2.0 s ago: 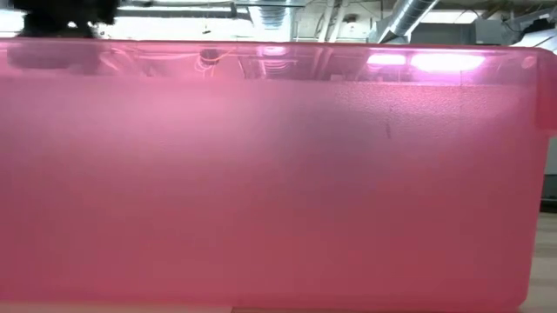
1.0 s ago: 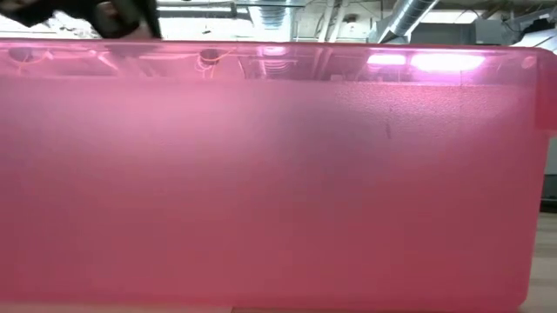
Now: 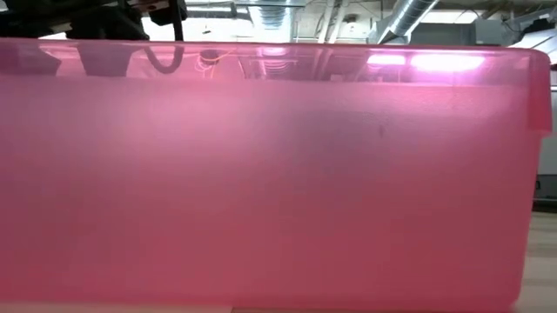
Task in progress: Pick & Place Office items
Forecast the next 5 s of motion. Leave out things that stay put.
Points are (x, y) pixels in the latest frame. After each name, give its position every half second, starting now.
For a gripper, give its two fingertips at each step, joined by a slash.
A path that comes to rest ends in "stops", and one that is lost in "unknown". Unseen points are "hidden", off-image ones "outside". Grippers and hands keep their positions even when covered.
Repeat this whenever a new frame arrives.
left gripper: (70, 165)/(109, 165) (113, 165)/(151, 165) (157, 165)/(193, 165) (189, 167)/(224, 167) (174, 177)/(211, 177) (160, 188)/(198, 188) (149, 196)/(188, 196) (152, 200)/(191, 200) (158, 201)/(194, 201) (164, 203)/(197, 203) (170, 204)/(200, 204)

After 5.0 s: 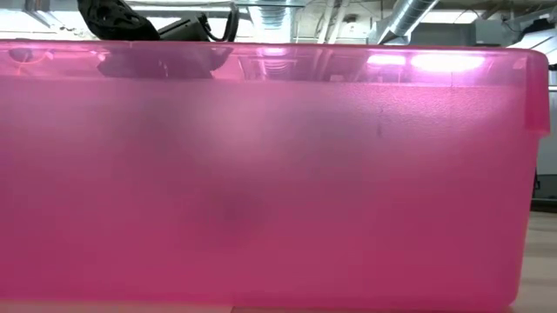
left gripper: (170, 204)/(200, 204) (175, 209)/(210, 209) (182, 198)/(221, 197) (188, 140)/(227, 135) (146, 142)/(188, 137) (111, 154)/(157, 150) (133, 183)/(171, 178) (200, 129)/(226, 125) (252, 129)/(276, 127) (276, 174)/(302, 174) (285, 204)/(312, 204)

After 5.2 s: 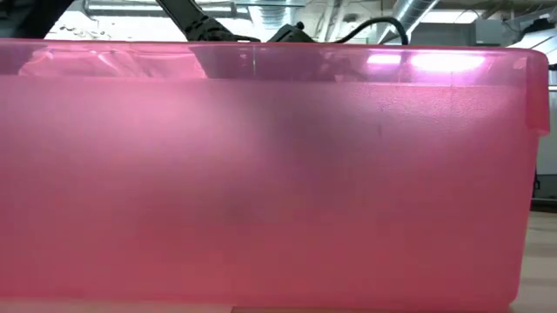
left gripper: (287, 213)/(313, 213) (274, 217)/(318, 217) (270, 183)/(313, 183) (189, 137)/(232, 133) (168, 163)/(210, 159) (193, 187)/(231, 183) (198, 187)/(231, 183) (195, 164)/(224, 159) (183, 106)/(207, 101) (175, 78)/(197, 74) (170, 71)/(191, 67)
right gripper: outside outside outside outside outside outside outside outside (366, 29)/(374, 45) (354, 70)/(370, 84) (334, 140)/(363, 148)

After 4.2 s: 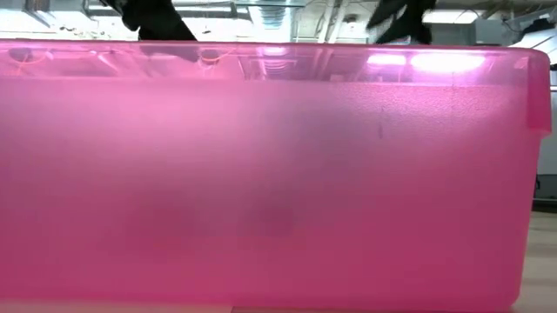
left gripper: (178, 83)/(200, 78) (173, 75)/(195, 71) (168, 68)/(189, 64) (165, 65)/(187, 61) (165, 65)/(187, 61) (161, 67)/(184, 63) (181, 75)/(204, 70) (243, 88)/(265, 81) (305, 100)/(322, 91) (309, 113)/(326, 104) (285, 121)/(305, 112)
right gripper: (366, 29)/(374, 45) (346, 98)/(367, 110) (326, 168)/(360, 174) (318, 202)/(355, 207) (326, 207)/(352, 209) (331, 209)/(352, 209) (324, 196)/(346, 197) (309, 165)/(331, 169) (309, 156)/(331, 161) (309, 156)/(331, 161) (305, 164)/(327, 169)

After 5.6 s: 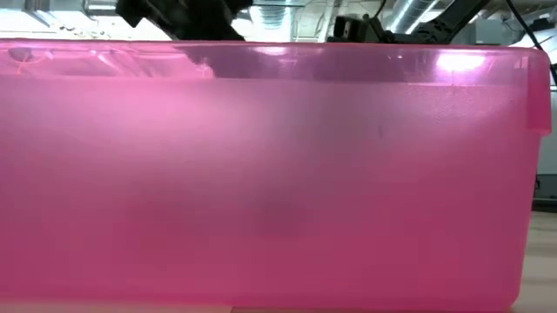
pink translucent plastic bin: (265, 173) (265, 173) (252, 162) (237, 168) (234, 173) (234, 173) (256, 174) (261, 174) stops
left gripper: (257, 130)/(278, 122) (211, 161)/(240, 157) (205, 183)/(235, 179) (201, 180)/(235, 176) (186, 164)/(225, 160) (144, 178)/(187, 177) (114, 179)/(158, 179) (144, 150)/(180, 147) (173, 133)/(205, 129) (181, 130)/(211, 126) (182, 130)/(212, 126)
right gripper: (300, 174)/(322, 178) (318, 196)/(339, 200) (329, 207)/(351, 209) (324, 205)/(356, 209) (332, 170)/(367, 174) (335, 157)/(370, 162) (335, 156)/(370, 161) (346, 156)/(380, 161) (369, 153)/(404, 157) (371, 156)/(406, 160) (370, 161)/(403, 165)

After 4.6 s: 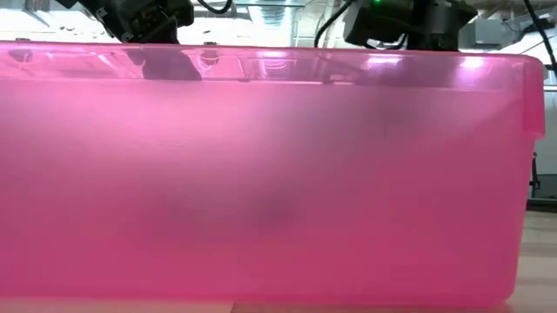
left gripper: (181, 130)/(211, 126) (182, 130)/(213, 126) (183, 130)/(213, 126) (191, 109)/(218, 104) (209, 59)/(253, 17) (198, 24)/(248, 3) (194, 18)/(234, 1) (187, 13)/(218, 0) (197, 6)/(211, 2) (211, 10)/(227, 3) (213, 13)/(229, 5)
right gripper: (370, 156)/(405, 161) (370, 162)/(402, 166) (365, 160)/(395, 164) (335, 122)/(366, 126) (289, 37)/(326, 74) (292, 2)/(331, 57) (293, 3)/(320, 53) (294, 4)/(312, 50) (294, 4)/(313, 50) (292, 3)/(314, 50) (289, 3)/(315, 50)

